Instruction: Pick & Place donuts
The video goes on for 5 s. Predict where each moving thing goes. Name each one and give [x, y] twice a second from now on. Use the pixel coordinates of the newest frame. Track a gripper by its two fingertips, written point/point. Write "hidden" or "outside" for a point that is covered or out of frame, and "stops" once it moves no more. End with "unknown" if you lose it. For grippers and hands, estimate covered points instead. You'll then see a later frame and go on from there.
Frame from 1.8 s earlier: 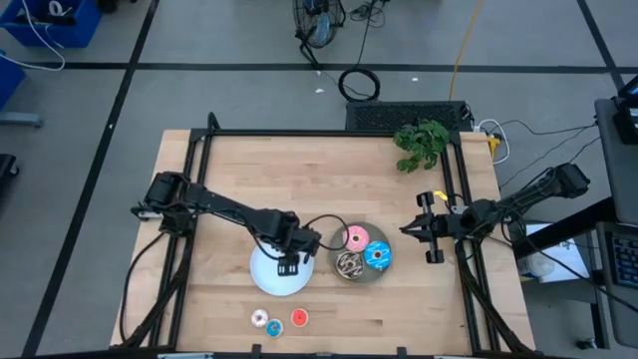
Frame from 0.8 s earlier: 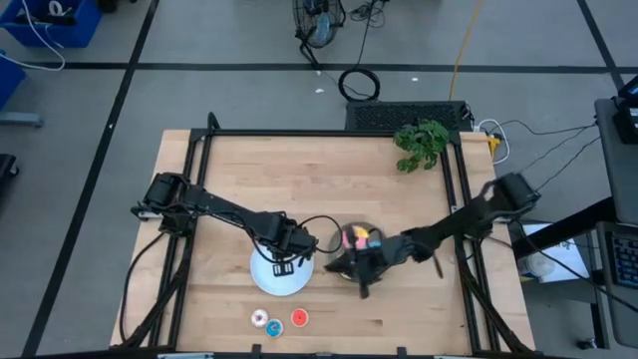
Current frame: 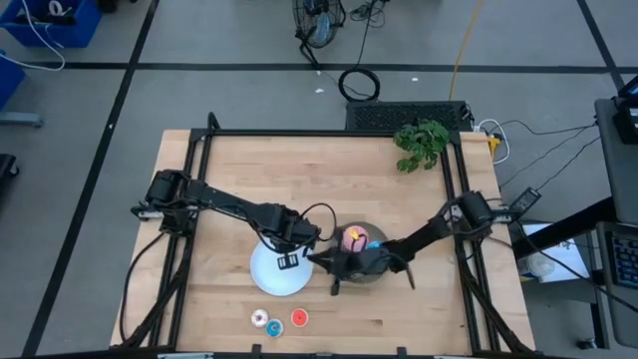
robot's left gripper: [286, 238]/[287, 242] [284, 240]/[285, 244] [296, 242]/[296, 247] [298, 249]/[298, 253] [292, 252]/[293, 256] [294, 253]/[295, 257] [290, 247]/[291, 255] [291, 244]/[293, 258] [290, 242]/[290, 257] [279, 237]/[280, 253] [271, 245]/[271, 255]
robot's right gripper: [307, 258]/[307, 258] [301, 255]/[301, 255] [300, 256]/[300, 256] [299, 253]/[299, 253] [299, 254]/[299, 254] [296, 259]/[296, 259] [295, 257]/[295, 257] [294, 261]/[294, 261] [293, 261]/[293, 261] [312, 269]/[312, 269] [368, 238]/[368, 238]

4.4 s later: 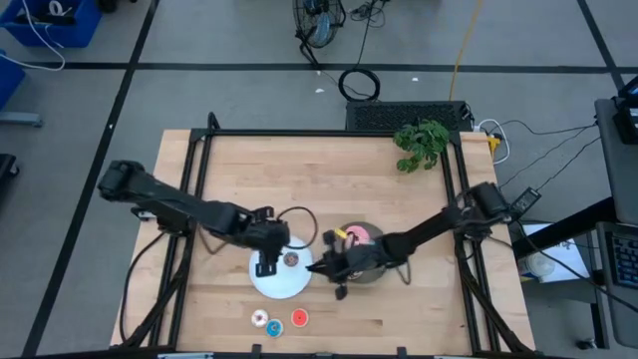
robot's left gripper: [283, 238]/[283, 253] [271, 243]/[271, 256] [265, 240]/[265, 240] [260, 244]/[260, 244] [264, 249]/[264, 250] [267, 267]/[266, 268] [266, 291]/[266, 293] [263, 305]/[262, 320] [259, 324]/[258, 336] stops
robot's right gripper: [304, 269]/[304, 269] [358, 244]/[358, 244] [396, 227]/[396, 227] [414, 224]/[414, 224] stops

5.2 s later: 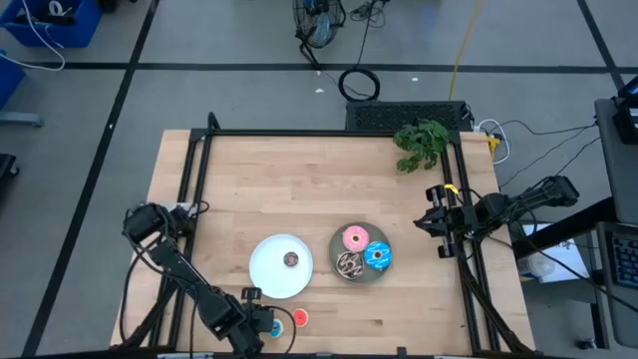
robot's left gripper: [262, 322]/[260, 333] [265, 321]/[263, 331] [259, 319]/[259, 319] [271, 281]/[271, 281] [272, 274]/[272, 274] [267, 270]/[267, 271] [264, 273]/[264, 279] [272, 266]/[272, 285] [269, 265]/[267, 281] [268, 283]/[268, 284] [275, 287]/[275, 288]

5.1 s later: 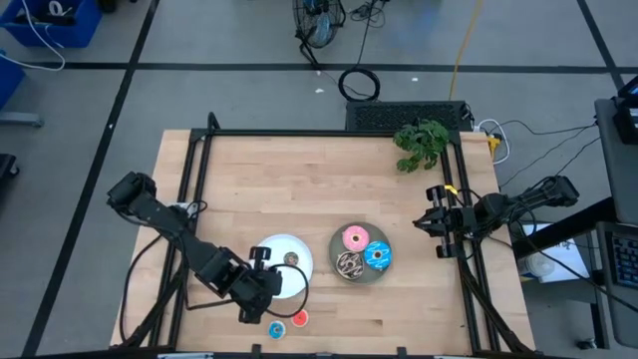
robot's left gripper: [275, 287]/[275, 288] [292, 289]/[292, 289] [312, 297]/[312, 297] [309, 310]/[307, 312] [314, 304]/[306, 320] [310, 308]/[304, 321] [309, 308]/[302, 323] [305, 311]/[301, 320] [304, 315]/[303, 317] [310, 312]/[309, 312] [297, 284]/[297, 285]

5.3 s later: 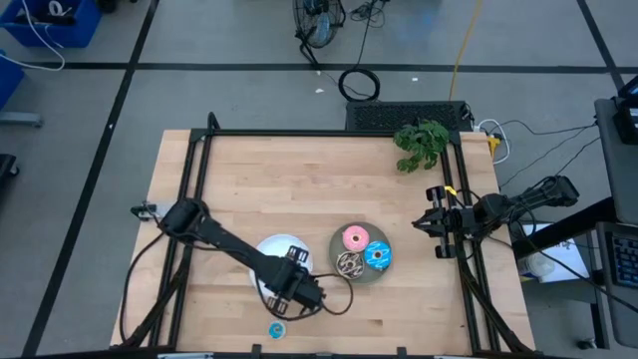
robot's left gripper: [292, 277]/[292, 278] [290, 278]/[289, 284] [292, 269]/[288, 283] [290, 288]/[289, 289] [286, 296]/[286, 297] [259, 275]/[259, 276] [263, 273]/[263, 274] [265, 267]/[265, 268] [267, 274]/[266, 275] [269, 270]/[268, 274] [271, 264]/[271, 265]

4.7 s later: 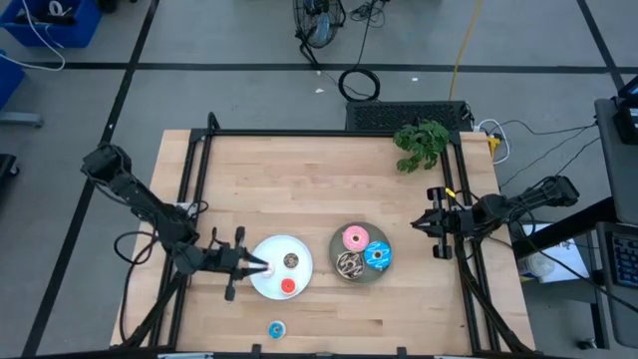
small blue donut: [277, 329] [277, 329] [277, 329] [277, 329] [277, 329] [277, 329] [277, 329] [277, 329] [280, 330] [280, 326] [266, 302]
robot's left gripper: [270, 266]/[269, 270] [272, 260]/[272, 260] [274, 263]/[274, 263] [289, 295]/[289, 296] [297, 314]/[295, 326] [283, 321]/[282, 336] [281, 318]/[280, 333] [280, 320]/[279, 334] [281, 323]/[280, 334] [281, 327]/[281, 328] [273, 295]/[273, 295]

